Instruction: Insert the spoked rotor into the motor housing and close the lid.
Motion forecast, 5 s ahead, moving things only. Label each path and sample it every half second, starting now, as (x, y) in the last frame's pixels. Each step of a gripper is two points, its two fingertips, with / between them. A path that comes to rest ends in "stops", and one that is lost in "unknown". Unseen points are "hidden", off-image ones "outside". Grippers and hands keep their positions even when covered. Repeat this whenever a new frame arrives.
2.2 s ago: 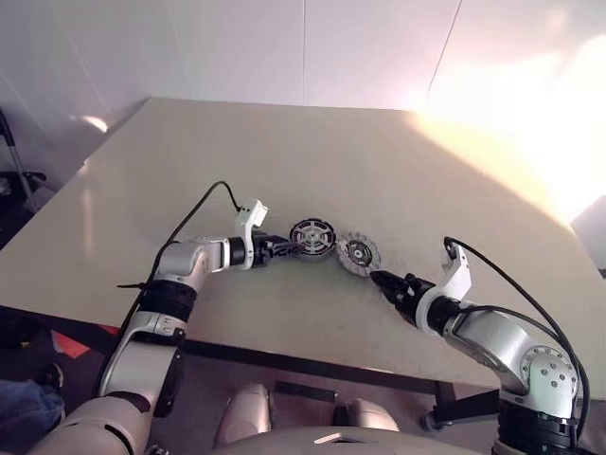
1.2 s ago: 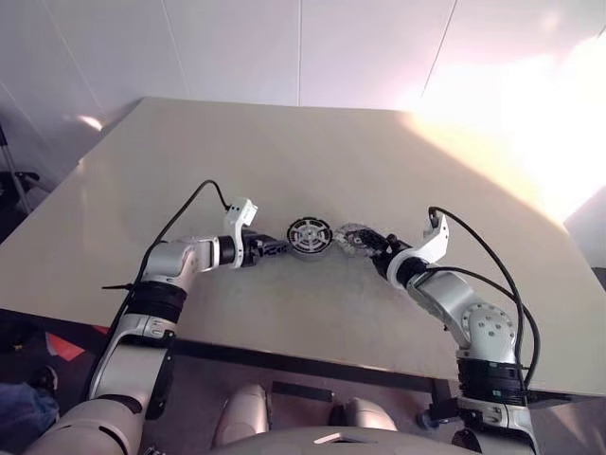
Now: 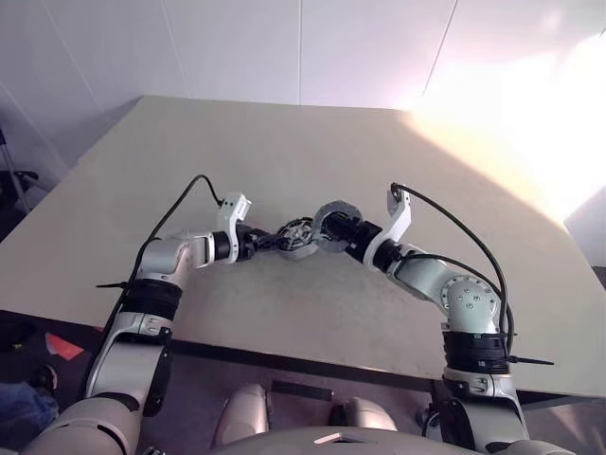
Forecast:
gray round lid: (337, 226) (336, 231) (331, 232) (314, 235) (298, 239) stops
left gripper: (288, 240)/(285, 243) (283, 240)/(281, 242) (282, 239)/(280, 242) (281, 239)/(279, 240) (276, 238)/(274, 237) (266, 227)/(263, 226) stops
right gripper: (324, 221)/(331, 231) (320, 217)/(328, 233) (312, 210)/(323, 229) (297, 209)/(313, 221) (289, 213)/(311, 210) (286, 230)/(308, 214) (282, 245)/(303, 221) (283, 247)/(303, 223) stops

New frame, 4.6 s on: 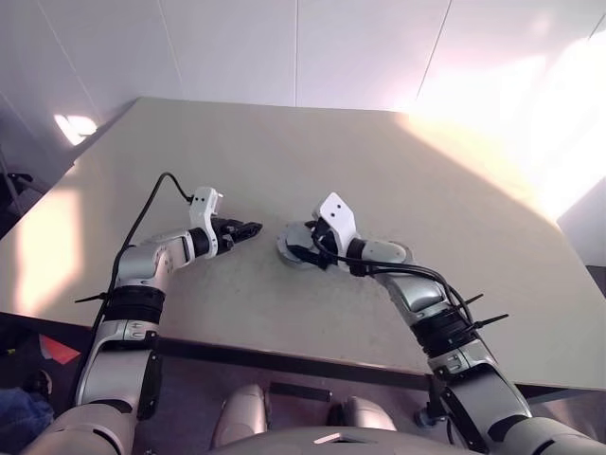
gray round lid: (301, 242) (301, 243) (302, 244) (303, 245) (302, 246) (302, 246) (301, 246) (298, 247) (296, 247) (292, 247) (284, 244)
gray motor housing: (301, 246) (301, 246) (302, 248) (302, 249) (302, 249) (302, 250) (301, 250) (298, 252) (296, 252) (292, 252) (284, 248)
left gripper: (263, 226)/(260, 225) (264, 227)/(261, 225) (278, 221)/(275, 220) (291, 215)/(288, 216) (293, 225)/(290, 227) (289, 236)/(286, 239) (288, 233)/(285, 236) (288, 230)/(285, 234) (279, 230)/(276, 234) (275, 230)/(272, 234) (267, 228)/(264, 233)
right gripper: (287, 246)/(305, 224) (286, 246)/(304, 225) (287, 248)/(304, 226) (289, 250)/(305, 226) (289, 250)/(305, 227) (296, 245)/(314, 224) (313, 231)/(335, 216) (324, 241)/(338, 240) (310, 237)/(326, 253) (295, 240)/(315, 262) (288, 241)/(307, 258)

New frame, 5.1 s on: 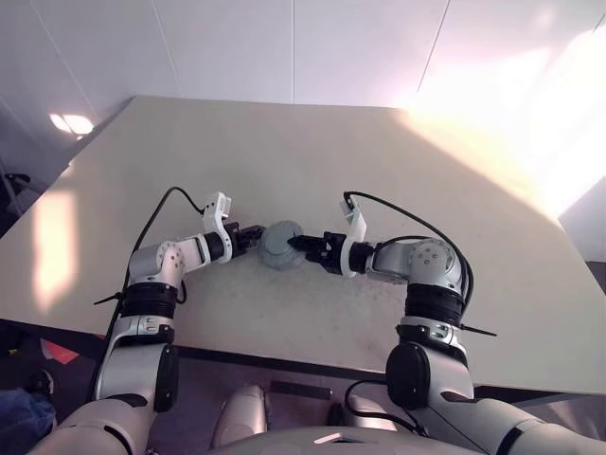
gray round lid: (282, 243) (288, 223) (299, 184) (294, 167) (288, 165) (277, 176) (276, 177) (277, 181) (234, 186) (184, 200) (174, 203)
gray motor housing: (282, 246) (288, 227) (299, 189) (294, 172) (288, 170) (277, 181) (276, 182) (277, 186) (234, 191) (185, 204) (175, 206)
left gripper: (265, 227)/(262, 232) (265, 220)/(262, 223) (262, 211)/(260, 215) (244, 184)/(242, 192) (248, 176)/(250, 200) (267, 172)/(270, 201) (272, 169)/(271, 194) (276, 170)/(272, 191) (232, 175)/(230, 196) (182, 188)/(184, 206) (127, 159)/(131, 174)
right gripper: (287, 241)/(305, 257) (294, 219)/(309, 237) (308, 183)/(315, 203) (304, 165)/(310, 187) (298, 162)/(305, 186) (286, 173)/(295, 195) (286, 174)/(294, 195) (289, 174)/(298, 196) (304, 162)/(317, 182) (303, 164)/(317, 182) (296, 163)/(317, 173)

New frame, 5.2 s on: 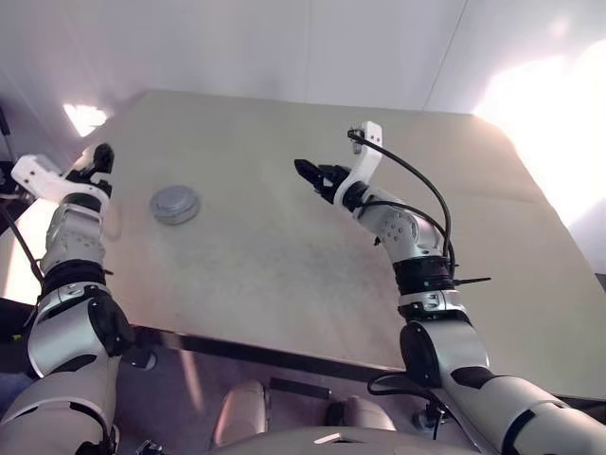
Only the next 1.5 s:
left gripper: (105, 143)/(109, 157) (185, 157)/(177, 161) (249, 200)/(234, 190) (301, 233)/(280, 211)
right gripper: (294, 161)/(318, 167) (315, 181)/(338, 171) (328, 212)/(348, 193) (339, 235)/(356, 211)

